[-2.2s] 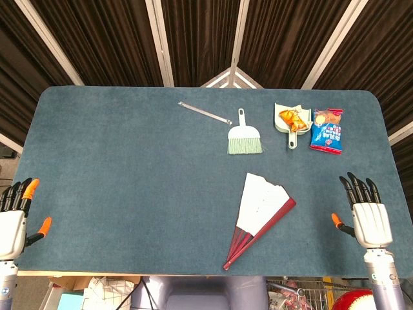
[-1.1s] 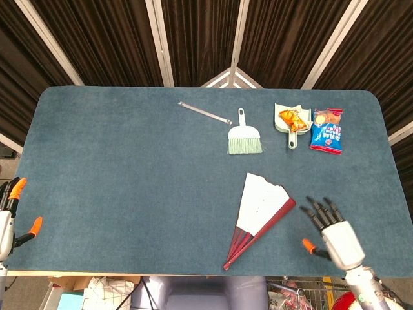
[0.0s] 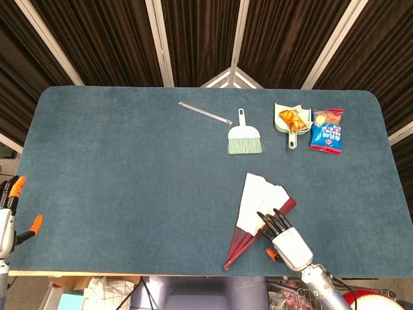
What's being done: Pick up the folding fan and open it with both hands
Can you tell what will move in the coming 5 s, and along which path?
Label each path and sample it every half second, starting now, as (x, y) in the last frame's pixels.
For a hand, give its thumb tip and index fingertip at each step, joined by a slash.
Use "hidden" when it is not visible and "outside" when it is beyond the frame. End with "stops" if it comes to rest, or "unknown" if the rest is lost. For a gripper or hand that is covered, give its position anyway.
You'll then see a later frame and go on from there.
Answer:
white folding fan with dark red ribs: (259, 211) (259, 211) (260, 211) (260, 212) (260, 213) (262, 214) (265, 215) (266, 205) (235, 192) (202, 177) (180, 184)
left robot hand: (41, 216)/(25, 177) (42, 215)/(27, 177) (44, 215)/(28, 177) (45, 215)/(30, 177) (44, 215)/(29, 177) (44, 215)/(29, 177) (45, 216)/(29, 178) (44, 216)/(28, 178) (51, 217)/(37, 178) (76, 212)/(64, 172) (113, 203)/(107, 165)
right robot hand: (267, 249)/(259, 230) (264, 247)/(258, 230) (260, 245)/(255, 233) (258, 243)/(256, 235) (257, 243)/(255, 237) (256, 243)/(255, 238) (257, 242)/(257, 238) (256, 223)/(257, 220) (236, 197)/(239, 193) (206, 182)/(209, 177) (186, 187)/(189, 182)

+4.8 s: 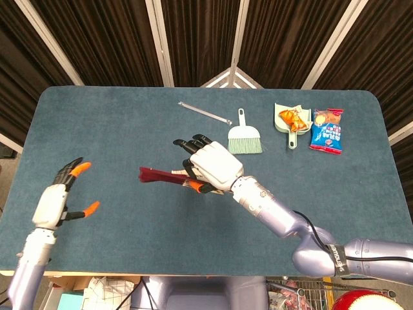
white folding fan with dark red ribs: (185, 179) (172, 191) (161, 203) (160, 204) (167, 202) (190, 194) (188, 179) (187, 168) (192, 161) (201, 155) (203, 146)
left robot hand: (98, 203)/(90, 164) (135, 202)/(132, 166) (149, 205)/(156, 170) (163, 209)/(168, 183) (167, 203)/(171, 196) (159, 192)/(158, 187) (147, 178)/(146, 172) (142, 169)/(142, 163) (143, 166)/(143, 159) (148, 164)/(149, 158) (145, 157)/(146, 151)
right robot hand: (190, 183)/(193, 178) (179, 193)/(182, 188) (168, 204)/(172, 199) (168, 206)/(172, 201) (175, 205)/(178, 200) (194, 191)/(197, 187) (212, 176)/(216, 171) (222, 167)/(225, 162) (234, 160)/(236, 155) (243, 154)/(245, 149) (247, 148)/(250, 143)

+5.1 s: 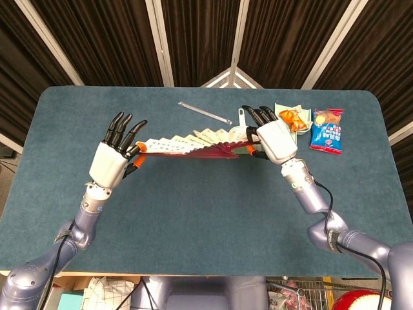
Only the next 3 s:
white folding fan with dark red ribs: (203, 145) (209, 151) (218, 156) (234, 165) (240, 170) (239, 176) (239, 176)
left robot hand: (144, 156)/(145, 150) (146, 161)/(152, 147) (145, 166)/(148, 145) (134, 165)/(130, 139) (115, 170)/(106, 145) (82, 192)/(72, 163) (51, 210)/(45, 173)
right robot hand: (248, 147)/(250, 141) (256, 153)/(259, 149) (270, 164)/(270, 157) (283, 171)/(277, 152) (292, 176)/(280, 138) (312, 185)/(304, 146) (330, 218)/(341, 178)

